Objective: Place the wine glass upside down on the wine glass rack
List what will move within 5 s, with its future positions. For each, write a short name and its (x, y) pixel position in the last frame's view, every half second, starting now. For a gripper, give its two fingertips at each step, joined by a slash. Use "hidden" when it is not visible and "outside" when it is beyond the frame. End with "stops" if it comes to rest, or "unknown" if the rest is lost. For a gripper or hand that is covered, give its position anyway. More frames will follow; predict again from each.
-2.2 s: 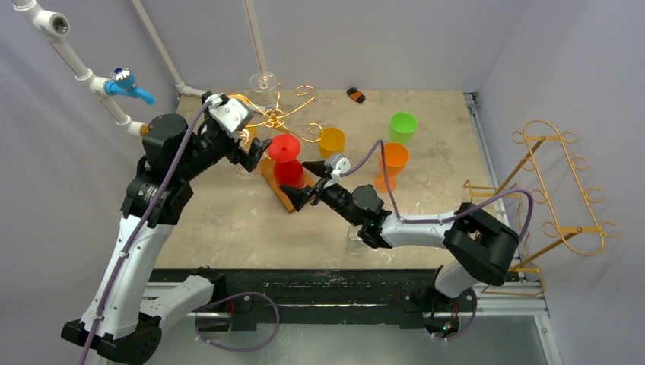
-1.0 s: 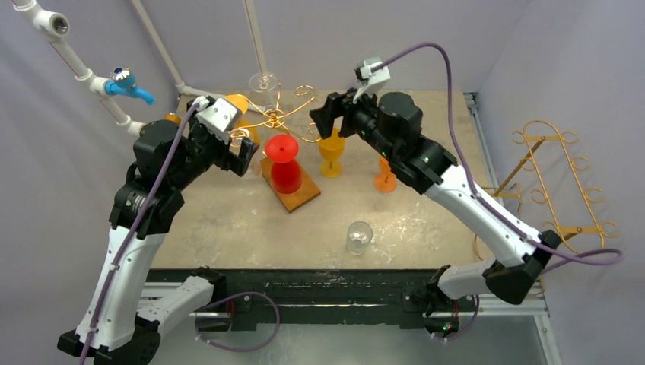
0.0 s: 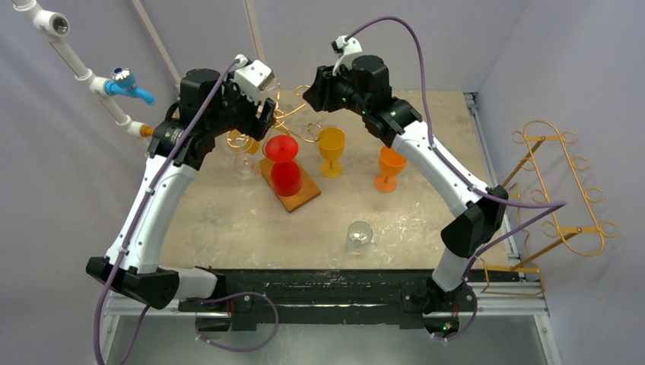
gold wire rack with wooden base: (283, 154) (283, 154) (283, 154) (284, 154) (284, 154) (286, 152) (293, 146) (292, 145) (290, 143) stops
red wine glass: (284, 165) (284, 165) (285, 165) (286, 165) (286, 165) (286, 165) (283, 161) (277, 159) (267, 155) (256, 148) (250, 144)
yellow wine glass: (240, 124) (240, 124) (241, 124) (241, 123) (242, 123) (247, 119) (259, 110) (261, 106) (264, 100) (270, 95) (273, 93)
clear wine glass: (267, 101) (267, 101) (267, 101) (268, 101) (270, 101) (277, 99) (292, 96) (295, 95) (300, 94) (305, 95) (307, 95)
clear wine glass: (245, 155) (245, 155) (245, 155) (245, 155) (246, 154) (248, 149) (251, 138) (250, 133) (247, 125) hidden hidden
robot's left gripper: (255, 104)/(275, 119) (261, 106)/(274, 116) (268, 108)/(273, 113) (269, 108)/(273, 112) (270, 109)/(274, 113) (274, 107)/(277, 111) (280, 103)/(282, 106) (279, 103)/(281, 105) (278, 101)/(279, 103) (274, 97)/(276, 99) (269, 89)/(274, 94)
robot's right gripper: (305, 94)/(317, 91) (308, 92)/(313, 91) (308, 94)/(314, 93) (315, 87)/(327, 86) (309, 92)/(312, 92) (317, 94)/(320, 95) (328, 97)/(331, 98) (326, 100)/(330, 101) (325, 105)/(328, 106) (320, 111)/(323, 112) (317, 116)/(320, 116)

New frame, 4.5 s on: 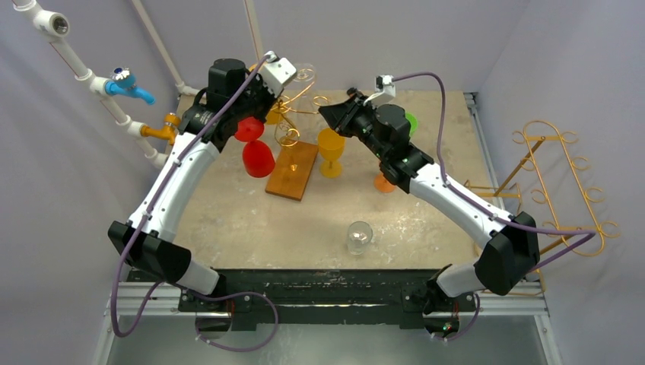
clear wine glass: (359, 238) (359, 238) (359, 238) (359, 238) (359, 238) (359, 238) (359, 230) (347, 188) (324, 157) (309, 140) (300, 138)
robot's left gripper: (274, 97)/(276, 99) (268, 88)/(275, 94) (265, 87)/(275, 96) (252, 78)/(272, 96) (236, 98)/(266, 126) (241, 114)/(267, 141) (241, 118)/(268, 146) (250, 125)/(276, 152) (270, 133)/(290, 159) (280, 133)/(295, 151) (288, 137)/(290, 139)
robot's right gripper: (320, 111)/(323, 112) (317, 116)/(320, 116) (309, 131)/(323, 132) (327, 141)/(353, 140) (360, 205)/(380, 202) (368, 225)/(383, 223) (368, 231)/(370, 231) (363, 172)/(366, 172) (336, 139)/(339, 138) (323, 134)/(326, 133) (314, 132)/(316, 131)

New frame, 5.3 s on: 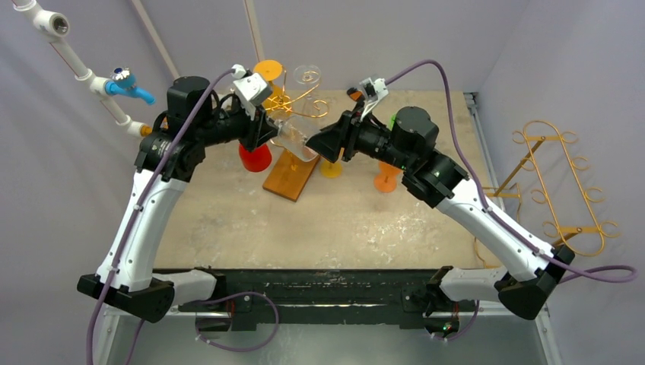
clear wine glass: (293, 138) (281, 135) (277, 137) (273, 145) (268, 153) (266, 155) (271, 158) (283, 158) (298, 153) (305, 148) (299, 144)
robot's left gripper: (279, 126)/(281, 129) (260, 111)/(263, 116) (255, 107)/(258, 112) (255, 116)/(257, 121) (257, 126)/(258, 130) (257, 127)/(258, 131) (258, 127)/(261, 140) (246, 122)/(257, 156) (229, 112)/(253, 154) stops
robot's right gripper: (305, 139)/(315, 133) (306, 159)/(322, 144) (308, 152)/(324, 128) (281, 178)/(292, 150) (264, 189)/(277, 157) (260, 179)/(277, 148) (263, 181)/(273, 158) (285, 166)/(300, 146) (300, 169)/(317, 151) (297, 162)/(314, 145) (294, 157)/(310, 141)

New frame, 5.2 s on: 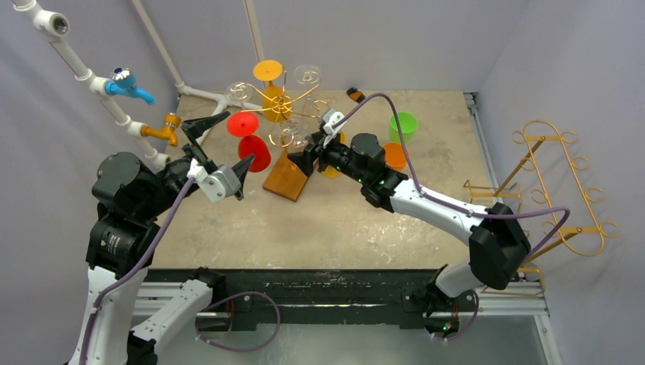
clear wine glass: (295, 142) (291, 140) (286, 139) (282, 138) (282, 140) (282, 143) (284, 145) (287, 146) (286, 147) stops
robot's right gripper: (289, 154)/(305, 138) (283, 153)/(298, 136) (279, 154)/(293, 137) (275, 155)/(288, 137) (272, 155)/(284, 135) (274, 161)/(286, 140) (277, 163)/(288, 142) (282, 163)/(294, 142) (281, 161)/(294, 142) (281, 164)/(298, 138) (293, 165)/(312, 138)

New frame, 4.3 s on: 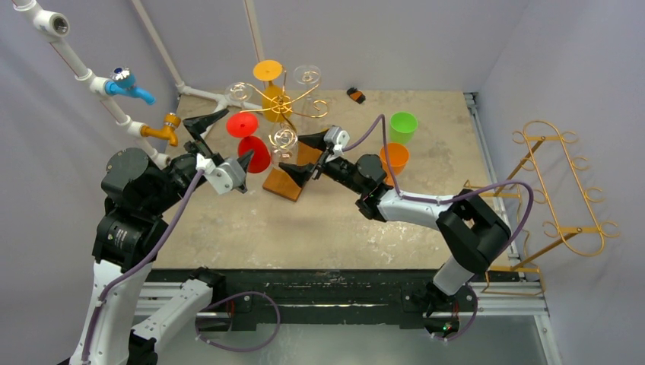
green wine glass: (401, 131) (401, 131) (401, 131) (401, 131) hidden hidden hidden (401, 131) (401, 131) (407, 111) (387, 87)
robot's left gripper: (229, 110)/(254, 149) (230, 110)/(255, 149) (230, 111)/(258, 147) (226, 109)/(257, 140) (229, 110)/(260, 138) (231, 110)/(262, 138) (231, 107)/(262, 135) (231, 107)/(262, 135) (232, 107)/(263, 136) (234, 108)/(264, 137) (243, 109)/(271, 137)
robot's right gripper: (280, 163)/(297, 138) (286, 163)/(304, 137) (308, 156)/(332, 137) (364, 146)/(392, 146) (363, 125)/(383, 128) (357, 129)/(377, 131) (391, 140)/(411, 144) (406, 129)/(423, 135) (411, 128)/(423, 133) (422, 114)/(423, 114) (428, 68)/(429, 68)

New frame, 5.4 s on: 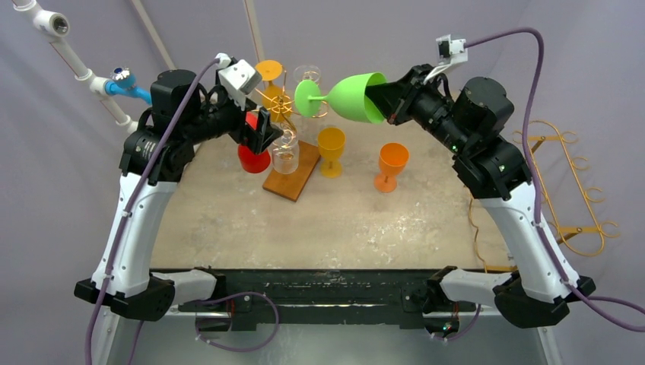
green wine glass: (346, 98) (326, 107) (322, 112) (323, 110) (320, 118) (314, 128) (287, 145) (280, 165) (276, 166) (280, 162) (327, 128)
robot's left gripper: (257, 105)/(283, 131) (261, 102)/(286, 127) (263, 107)/(286, 135) (273, 116)/(290, 149) (267, 103)/(290, 130) (286, 120)/(287, 122) (259, 100)/(261, 103) (258, 111)/(260, 114) (262, 121)/(263, 124) (263, 122)/(264, 125) (254, 102)/(269, 145)
robot's right gripper: (368, 86)/(369, 86) (347, 94)/(347, 93) (343, 97)/(344, 97) (344, 95)/(345, 94) (339, 102)/(340, 101) (331, 113)/(333, 111) (339, 172)/(358, 139) (312, 172)/(321, 137) (284, 192)/(286, 160) (267, 200)/(272, 173) (306, 164)/(319, 140)

